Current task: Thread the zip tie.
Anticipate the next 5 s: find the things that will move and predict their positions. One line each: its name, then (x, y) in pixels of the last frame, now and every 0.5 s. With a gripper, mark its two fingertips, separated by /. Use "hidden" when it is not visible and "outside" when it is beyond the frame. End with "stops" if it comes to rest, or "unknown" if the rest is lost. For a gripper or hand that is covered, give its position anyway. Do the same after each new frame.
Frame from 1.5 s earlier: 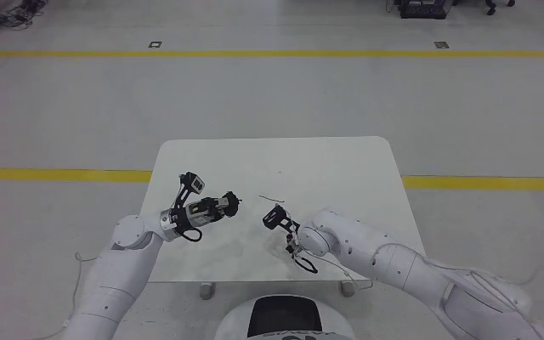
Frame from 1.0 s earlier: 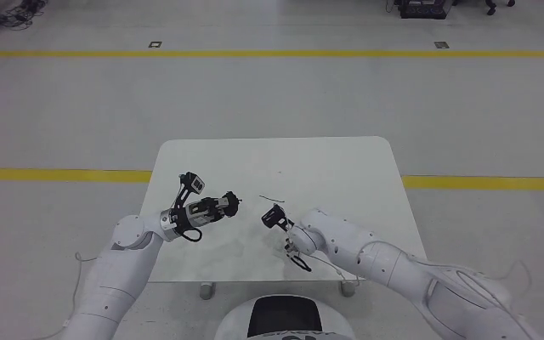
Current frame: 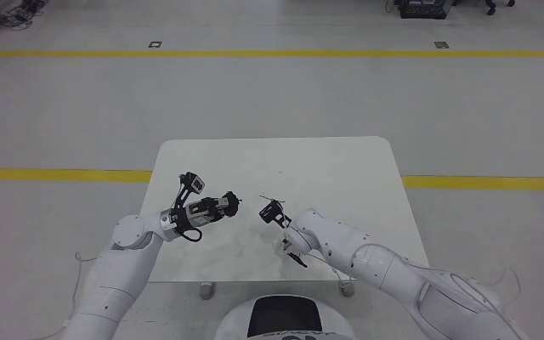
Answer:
robot's right gripper: (291, 235)/(292, 233) (290, 236)/(294, 232) (300, 238)/(305, 234) (304, 239)/(308, 236) (307, 237)/(309, 235) (304, 233)/(309, 229) (291, 233)/(299, 226) (285, 235)/(292, 228) (285, 236)/(292, 228) (284, 239)/(290, 232) (282, 243)/(290, 236)

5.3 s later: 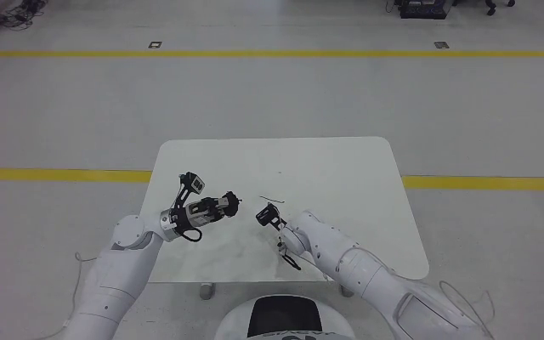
robot's right gripper: (283, 243)/(291, 236) (286, 238)/(287, 237) (285, 233)/(285, 232) (291, 235)/(292, 234) (285, 237)/(291, 232) (284, 238)/(289, 234) (283, 239)/(289, 234) (286, 236)/(286, 236) (283, 233)/(283, 232) (287, 229)/(288, 229) (283, 223)/(284, 223)

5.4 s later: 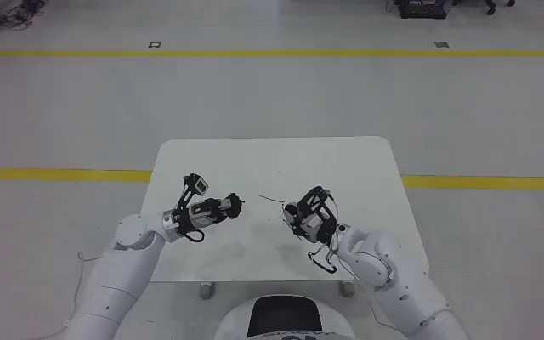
black zip tie: (239, 203) (245, 212) (251, 216) (265, 227) (274, 232) stops
robot's left gripper: (240, 202)/(240, 201) (247, 211)/(247, 210) (253, 214)/(253, 214) (265, 223)/(264, 223) (279, 232)/(278, 232) stops
robot's right gripper: (284, 211)/(284, 211) (281, 205)/(281, 205) (281, 201)/(282, 200) (287, 209)/(287, 209) (285, 206)/(286, 206) (281, 208)/(282, 208) (281, 207)/(281, 206) (279, 208)/(279, 208) stops

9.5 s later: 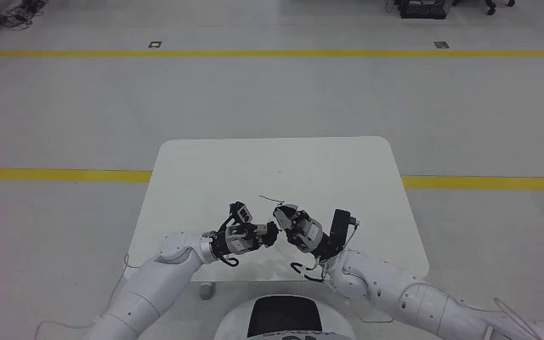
black zip tie: (275, 230) (275, 230) (275, 230) (275, 229) (275, 228) (275, 239) (280, 249) stops
robot's left gripper: (278, 230)/(278, 229) (278, 229)/(278, 229) (278, 229)/(277, 228) (276, 229)/(276, 228) (275, 229)/(275, 229) (276, 238)/(276, 238) (282, 249)/(282, 249) stops
robot's right gripper: (276, 209)/(276, 209) (276, 210)/(276, 209) (276, 210)/(276, 209) (276, 210)/(276, 209) (278, 210)/(278, 209) (290, 232)/(290, 231) (292, 232)/(292, 231) (287, 233)/(287, 233) stops

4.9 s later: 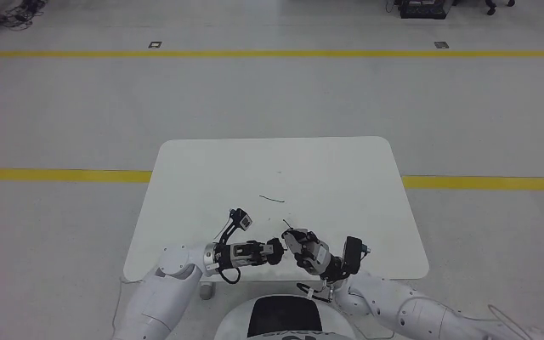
robot's right gripper: (285, 233)/(286, 233) (285, 232)/(285, 232) (284, 232)/(284, 231) (284, 232)/(284, 231) (285, 232)/(285, 232) (284, 233)/(285, 232) (285, 234)/(286, 233) (285, 236)/(286, 236) (288, 241)/(288, 240) (288, 242)/(289, 242) (292, 275)/(304, 231)

